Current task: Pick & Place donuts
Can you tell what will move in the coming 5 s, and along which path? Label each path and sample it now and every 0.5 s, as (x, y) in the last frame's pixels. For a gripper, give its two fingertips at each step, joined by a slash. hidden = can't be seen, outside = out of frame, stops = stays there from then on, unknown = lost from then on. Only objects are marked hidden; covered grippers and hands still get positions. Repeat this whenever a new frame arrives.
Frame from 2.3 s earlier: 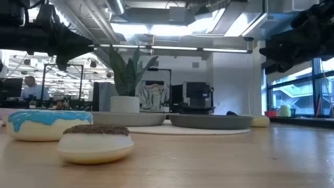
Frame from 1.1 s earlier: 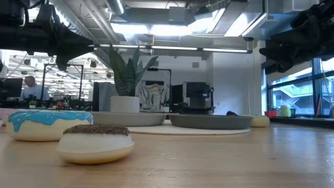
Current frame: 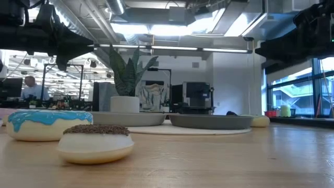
pale yellow iced donut: (254, 121) (254, 121) (254, 121) (254, 121) (254, 121) (241, 111) (225, 100) (211, 93) (209, 103) (207, 114) (206, 116)
robot's left gripper: (94, 49)/(94, 44) (94, 49)/(94, 44) (94, 49)/(94, 44) (94, 50)/(94, 45) (94, 50)/(94, 45) (94, 50)/(94, 45) (94, 50)/(94, 45) (94, 50)/(94, 45) (94, 50)/(94, 45) (94, 49)/(94, 44) (89, 38)/(89, 36)
robot's right gripper: (260, 46)/(255, 51) (257, 50)/(255, 61) (251, 31)/(254, 44) (246, 83)/(259, 90) (252, 116)/(267, 119) (254, 121)/(264, 123) (241, 105)/(246, 106) (213, 101)/(217, 104) (211, 114)/(215, 116) (207, 111)/(217, 116) (197, 92)/(206, 97)

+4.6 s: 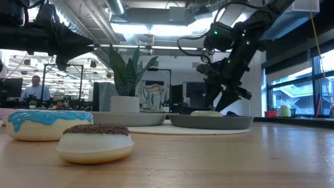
pink donut with chocolate drizzle: (16, 117) (16, 117) (16, 117) (16, 117) (16, 117) (16, 117) (16, 117) (15, 117) (14, 117) (63, 87) (111, 57)
robot's left gripper: (94, 49)/(94, 44) (84, 45)/(84, 43) (44, 82)/(44, 82) (39, 88)/(42, 87) (31, 89)/(38, 88) (24, 99)/(31, 101) (19, 109)/(23, 113) (13, 109)/(14, 113) (17, 116)/(16, 120) (22, 115)/(22, 116) (126, 69)/(128, 68)
robot's right gripper: (205, 108)/(215, 112) (199, 92)/(208, 96) (203, 87)/(212, 91) (201, 84)/(210, 87) (201, 84)/(210, 87) (201, 84)/(210, 87) (201, 84)/(210, 87) (201, 84)/(210, 87) (201, 84)/(210, 87) (201, 84)/(210, 87) (180, 63)/(186, 69)

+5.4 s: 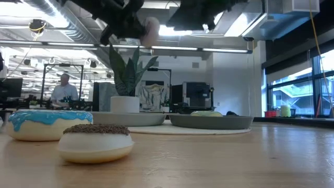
pink donut with chocolate drizzle: (150, 32) (154, 19) (157, 9) (157, 9) (156, 7) (162, 15) (193, 62) (213, 99) (216, 106) (213, 108) (211, 112)
robot's left gripper: (146, 36)/(148, 35) (152, 19)/(153, 17) (152, 12)/(153, 10) (152, 12)/(154, 10) (152, 14)/(155, 11) (141, 19)/(149, 10) (128, 24)/(134, 13) stops
robot's right gripper: (167, 26)/(174, 31) (162, 5)/(170, 13) (158, 3)/(165, 10) (158, 1)/(162, 6) (160, 3)/(160, 3) (168, 4)/(168, 4) (202, 48)/(202, 49) (219, 82)/(219, 82) (223, 91)/(223, 92) (221, 101)/(221, 102) (221, 102)/(226, 110)

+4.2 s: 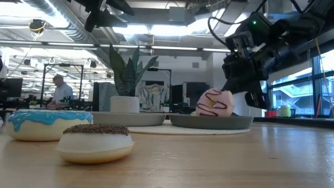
pink donut with chocolate drizzle: (215, 106) (212, 110) (210, 114) (213, 116) (216, 118) stops
chocolate iced donut: hidden hidden hidden hidden hidden hidden hidden hidden hidden (284, 80) (271, 87)
robot's left gripper: (128, 26)/(134, 15) (128, 26)/(134, 15) (128, 26)/(134, 15) (128, 26)/(134, 15) (127, 26)/(134, 16) (127, 27)/(134, 15) (127, 27)/(134, 15) (130, 34)/(138, 24) (134, 44)/(142, 34) (130, 28)/(136, 16) (130, 29)/(136, 16)
robot's right gripper: (223, 93)/(223, 94) (220, 101)/(221, 104) (220, 102)/(226, 112) (223, 100)/(231, 110) (270, 58)/(278, 65) outside outside outside outside outside (232, 85)/(234, 86)

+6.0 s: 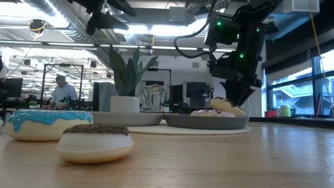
small white donut with purple icing: (0, 123) (0, 123) (0, 123) (0, 123) (0, 123) (0, 123) (0, 120) (0, 121) (1, 123) (1, 123) (21, 120)
robot's left gripper: (130, 29)/(136, 16) (130, 29)/(136, 16) (131, 27)/(137, 14) (111, 33)/(109, 12) (11, 88)/(19, 84) outside outside outside outside outside outside
robot's right gripper: (229, 113)/(232, 113) (227, 110)/(235, 111) (236, 95)/(243, 97) (234, 59)/(241, 64) stops

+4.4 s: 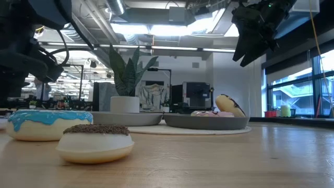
small white donut with purple icing: (1, 123) (11, 122) (61, 113) (110, 105) hidden hidden hidden hidden hidden hidden hidden
robot's left gripper: outside outside (63, 99)/(63, 99) (111, 98)/(111, 97) (117, 116)/(117, 116) (118, 113)/(119, 113) (110, 101)/(114, 101) (99, 59)/(103, 54) outside outside outside

